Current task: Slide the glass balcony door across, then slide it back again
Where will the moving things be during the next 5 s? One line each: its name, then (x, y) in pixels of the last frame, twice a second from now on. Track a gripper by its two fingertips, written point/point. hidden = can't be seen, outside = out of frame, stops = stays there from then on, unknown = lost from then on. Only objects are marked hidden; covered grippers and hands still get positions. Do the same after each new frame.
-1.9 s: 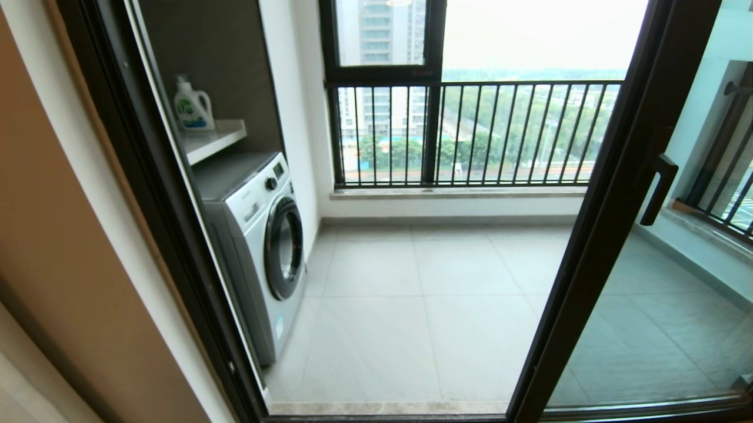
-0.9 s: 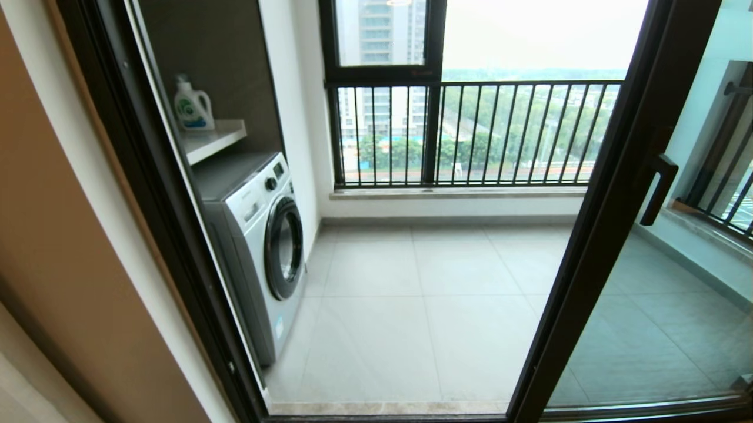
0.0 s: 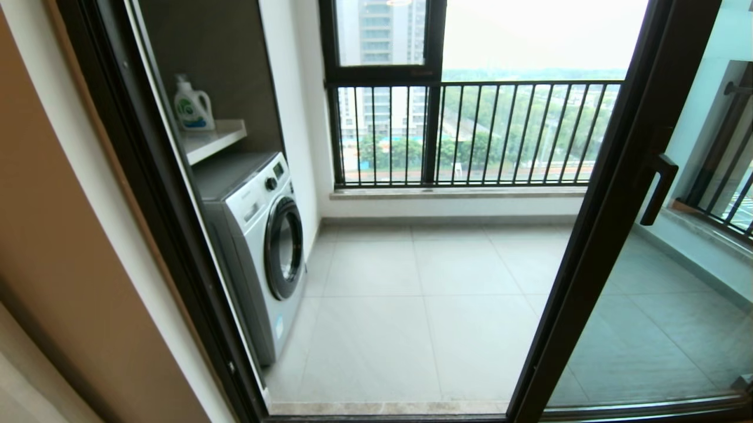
black-framed sliding glass door: (664, 235) (664, 235) (664, 235) (664, 235) (664, 235) (664, 235) (662, 235) (656, 233) (644, 231) (630, 226) (614, 222)
robot's right gripper: outside (713, 174)/(716, 174) (744, 197)/(747, 197) (727, 191)/(730, 191) (691, 186)/(693, 186) (665, 185)/(666, 185) (643, 188)/(645, 188) (629, 185)/(631, 186) (600, 191)/(601, 191) (580, 194)/(581, 194) (581, 191)/(583, 192)

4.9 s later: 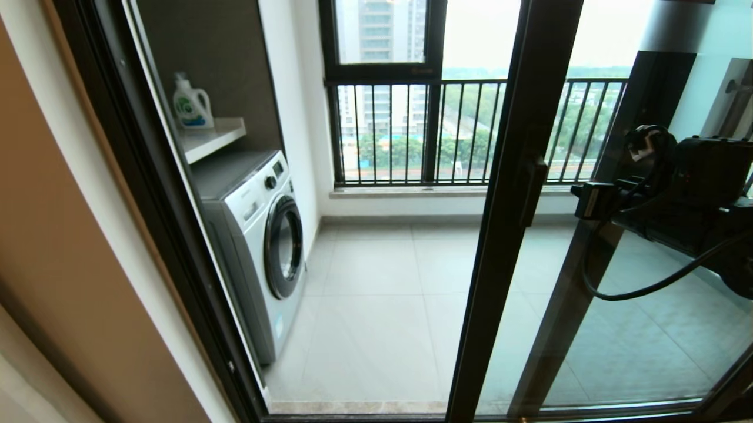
black-framed sliding glass door: (615, 222) (607, 220) (605, 219) (605, 219) (605, 219) (605, 219) (602, 219) (591, 215) (574, 210) (557, 206) (545, 203)
robot's right gripper: (583, 192)/(584, 192) (577, 179)/(578, 179) (587, 174)/(589, 175) (568, 182)/(570, 182) (546, 179)/(548, 179) (526, 180)/(527, 180) (510, 183)/(511, 183) (490, 185)/(491, 185) (459, 186)/(461, 186) (428, 190)/(430, 189) (400, 195)/(402, 194)

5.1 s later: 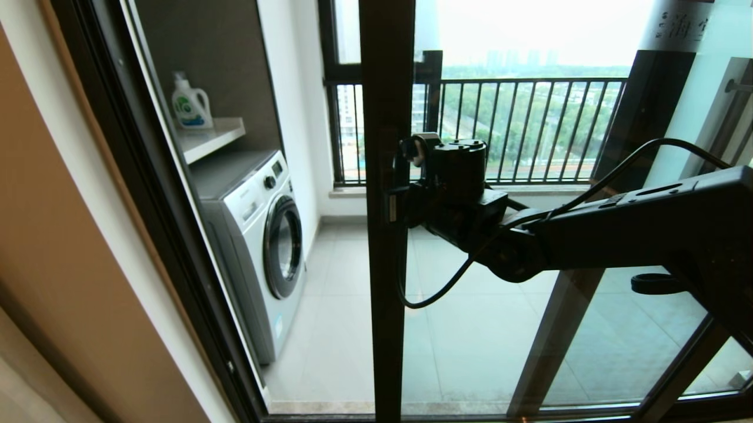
black-framed sliding glass door: (542, 202) (531, 199) stops
robot's right gripper: (392, 193)/(394, 193) (380, 199)/(381, 198) (413, 212)/(414, 211) (570, 251)/(572, 250) outside outside outside outside stops

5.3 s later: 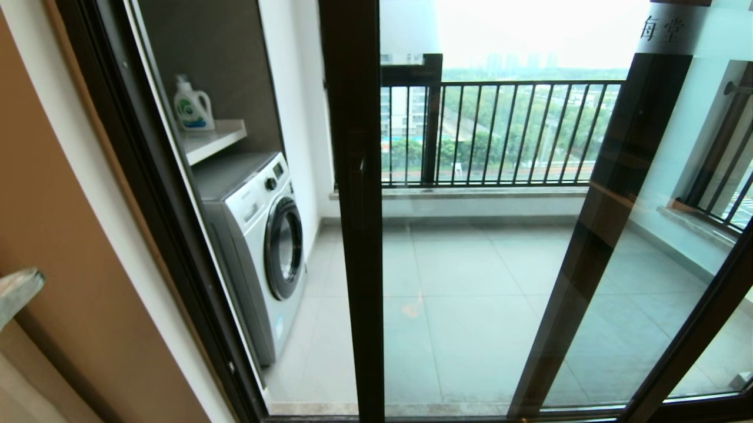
robot's left gripper: (60, 260)/(63, 260) (249, 147)/(251, 148) (345, 157)/(348, 157) (389, 155)/(391, 155) (409, 162)/(412, 162) (420, 174)/(422, 174) (411, 175)/(413, 175) (390, 171)/(392, 172) (369, 169)/(371, 169) (364, 168)/(366, 169) (351, 168)/(353, 168)

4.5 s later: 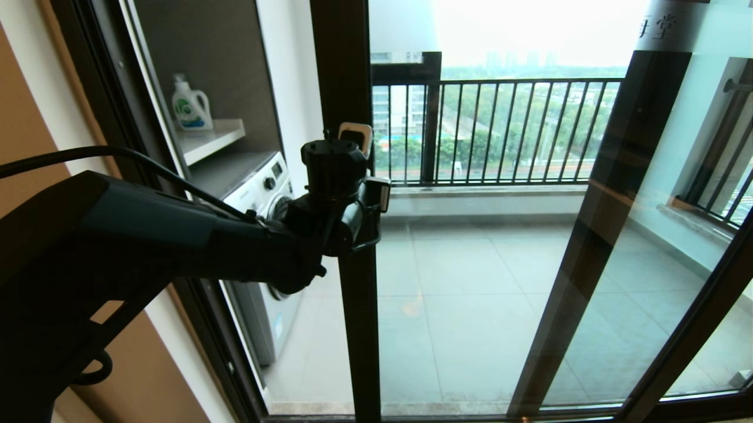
black-framed sliding glass door: (521, 199) (512, 198) (504, 196) (498, 196) (488, 195) (478, 195) (466, 195) (451, 195) (437, 195) (427, 196) (418, 196)
robot's left gripper: (364, 168)/(365, 168) (350, 169)/(352, 169) (339, 169)/(341, 169) (321, 171)/(323, 171) (308, 173)/(309, 173) (289, 174)/(291, 174) (260, 173)/(262, 173) (240, 172)/(241, 172) (218, 179)/(220, 179) (194, 176)/(196, 176) (176, 178)/(178, 178)

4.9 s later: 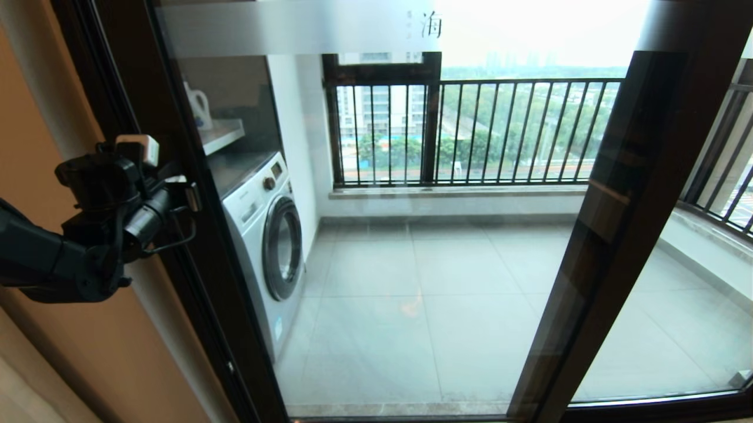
robot's left gripper: (179, 178)/(181, 178) (168, 180)/(170, 180) (156, 182)/(158, 182) (123, 178)/(126, 177) (102, 197)/(104, 197) (125, 208)/(127, 207) (138, 212)/(140, 212) (165, 211)/(167, 211) (176, 202)/(178, 202) (193, 192)/(194, 192) (198, 184)/(199, 184)

